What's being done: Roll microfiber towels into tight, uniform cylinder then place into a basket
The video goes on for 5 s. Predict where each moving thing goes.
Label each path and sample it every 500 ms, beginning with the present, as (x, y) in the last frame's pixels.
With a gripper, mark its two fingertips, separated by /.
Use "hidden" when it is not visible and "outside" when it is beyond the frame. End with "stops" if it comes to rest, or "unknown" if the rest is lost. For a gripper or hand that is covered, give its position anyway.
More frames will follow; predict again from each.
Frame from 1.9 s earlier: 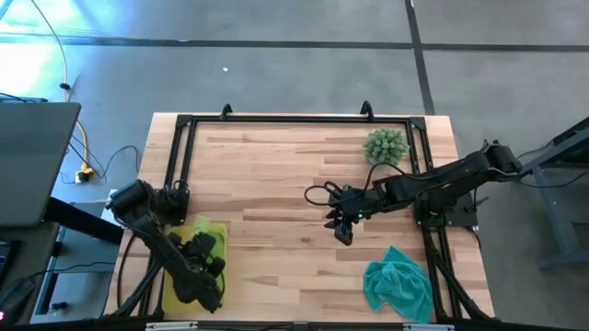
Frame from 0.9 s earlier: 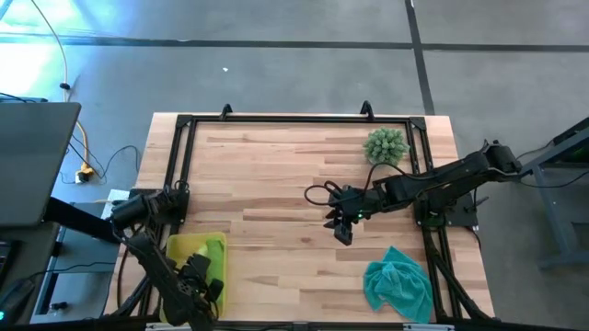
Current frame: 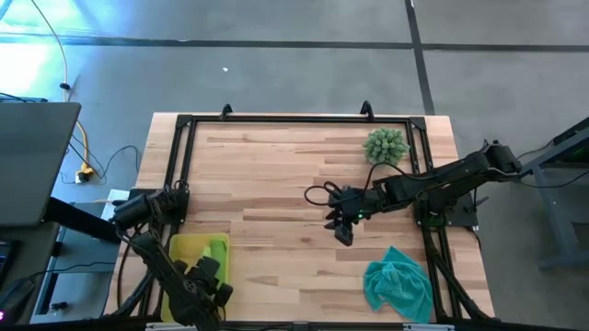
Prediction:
robot's left gripper: (203, 273)/(208, 276) (202, 270)/(209, 276) (214, 266)/(220, 273) (265, 244)/(270, 252) (286, 258)/(287, 267) (279, 248)/(278, 258) (258, 237)/(256, 246) (224, 225)/(220, 235) (236, 207)/(233, 217) (264, 211)/(262, 219) (271, 214)/(270, 222)
robot's right gripper: (325, 227)/(326, 219) (326, 231)/(327, 223) (326, 231)/(327, 223) (326, 231)/(327, 223) (326, 231)/(327, 223) (326, 231)/(326, 223) (326, 231)/(326, 223) (324, 228)/(325, 220) (318, 223)/(319, 215) (352, 258)/(356, 254) (381, 275)/(388, 271)

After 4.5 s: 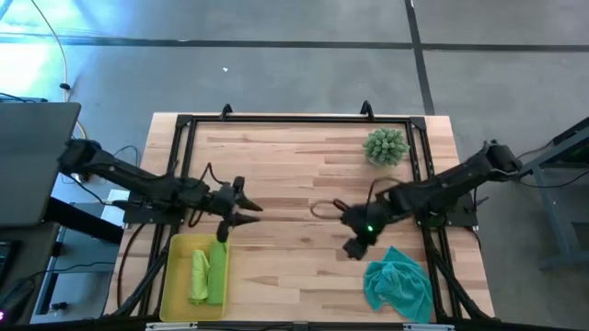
teal microfiber towel: (399, 284) (399, 284) (399, 284) (390, 278) (355, 257) (310, 232) (286, 221) (299, 230) (287, 211) (297, 218) (297, 219)
robot's left gripper: (263, 211)/(261, 220) (271, 214)/(270, 221) (271, 218)/(270, 225) (271, 217)/(270, 225) (272, 217)/(270, 224) (273, 207)/(272, 216) (272, 199)/(273, 207) (272, 199)/(273, 208) (274, 202)/(275, 210) (286, 200)/(288, 210) (290, 197)/(290, 197)
robot's right gripper: (348, 256)/(352, 251) (380, 275)/(387, 270) (384, 279)/(391, 273) (385, 274)/(385, 273) (345, 230)/(345, 230) (312, 214)/(312, 214) (313, 229)/(313, 229) (312, 209)/(312, 209) (296, 198)/(296, 198) (297, 198)/(297, 198) (303, 213)/(303, 213)

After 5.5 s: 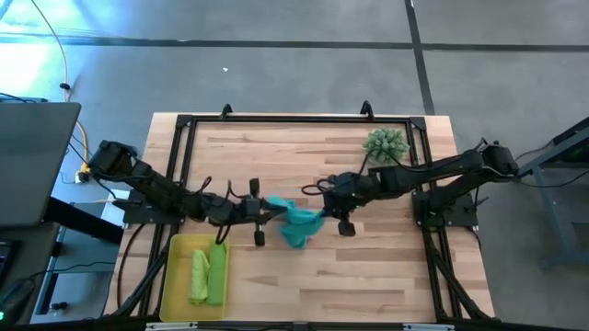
teal microfiber towel: (297, 222) (291, 221) (275, 183) (263, 210) (263, 210) (262, 210) (263, 210) (268, 215) (280, 224) (286, 223) (290, 214)
robot's left gripper: (288, 208)/(288, 208) (281, 214)/(281, 214) (267, 180)/(267, 180) (271, 215)/(271, 215) (270, 220)/(270, 220) (269, 220)/(269, 220) (269, 220)/(269, 220) (262, 220)/(262, 225) (262, 230)/(261, 237) (260, 239)/(259, 247) (267, 237)/(266, 245)
robot's right gripper: (320, 216)/(320, 216) (312, 194)/(312, 192) (317, 167)/(317, 164) (318, 216)/(318, 212) (297, 225)/(295, 219) (293, 220)/(291, 213) (294, 217)/(293, 214) (305, 226)/(305, 226) (315, 231)/(315, 231) (294, 213)/(294, 213) (308, 185)/(308, 185)

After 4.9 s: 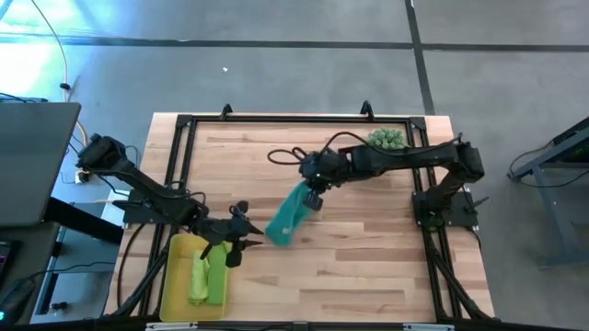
teal microfiber towel: (291, 213) (289, 217) (291, 217) (291, 218) (293, 217) (294, 219) (299, 191) (293, 181) (293, 158) (290, 165) (289, 205)
robot's left gripper: (264, 235)/(263, 242) (278, 242)/(277, 249) (288, 242)/(288, 249) (286, 244)/(286, 246) (282, 245)/(282, 245) (268, 219)/(268, 219) (254, 176)/(254, 176) (254, 165)/(254, 165) (250, 131)/(250, 131) (266, 192)/(266, 192) (269, 243)/(269, 243)
robot's right gripper: (306, 183)/(306, 183) (310, 189)/(310, 189) (309, 189)/(309, 189) (311, 190)/(311, 190) (323, 195)/(323, 195) (335, 204)/(335, 204) (341, 160)/(341, 160) (335, 155)/(335, 155) (332, 119)/(332, 119) (327, 173)/(327, 173) (331, 229)/(331, 229)

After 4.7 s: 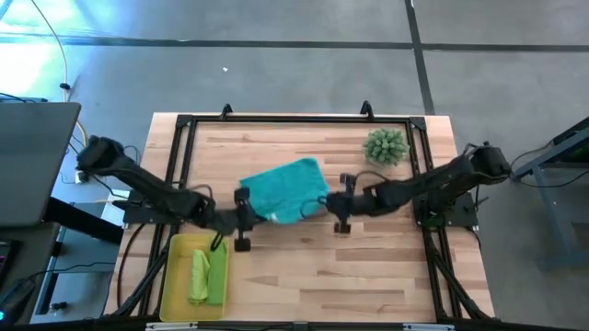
teal microfiber towel: (285, 190) (290, 209) (289, 207) (289, 205) (289, 203) (288, 200) (288, 197) (288, 197) stops
robot's left gripper: (267, 218)/(267, 218) (269, 243)/(269, 243) (259, 219)/(259, 219) (256, 208)/(256, 208) (255, 208)/(255, 208) (251, 196)/(251, 196) (250, 187)/(250, 187) (249, 183)/(249, 183) (249, 181)/(249, 181) (246, 179)/(246, 179) (246, 177)/(246, 177)
robot's right gripper: (327, 202)/(327, 202) (330, 235)/(330, 235) (327, 211)/(327, 211) (327, 196)/(327, 196) (321, 197)/(321, 197) (317, 187)/(317, 187) (318, 180)/(318, 180) (316, 177)/(316, 177) (314, 171)/(314, 171) (316, 175)/(316, 175) (325, 175)/(325, 175)

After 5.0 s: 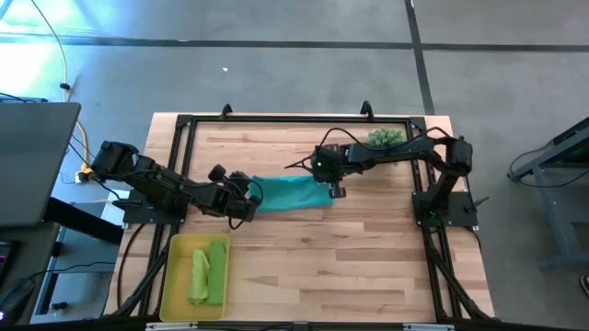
robot's left gripper: (246, 177)/(246, 177) (247, 181)/(247, 181) (250, 185)/(250, 185) (257, 186)/(257, 186) (262, 206)/(262, 206) (273, 218)/(273, 218) (266, 203)/(267, 203) (266, 213)/(266, 214) (281, 229)/(281, 230) (288, 228)/(288, 229) (284, 222)/(284, 223)
robot's right gripper: (325, 175)/(325, 175) (319, 178)/(319, 178) (330, 177)/(331, 166) (326, 206)/(327, 198) (327, 193)/(327, 186) (323, 172)/(325, 164) (307, 201)/(311, 195) (317, 197)/(321, 191) (320, 187)/(324, 180) (314, 194)/(318, 188) (315, 222)/(317, 215)

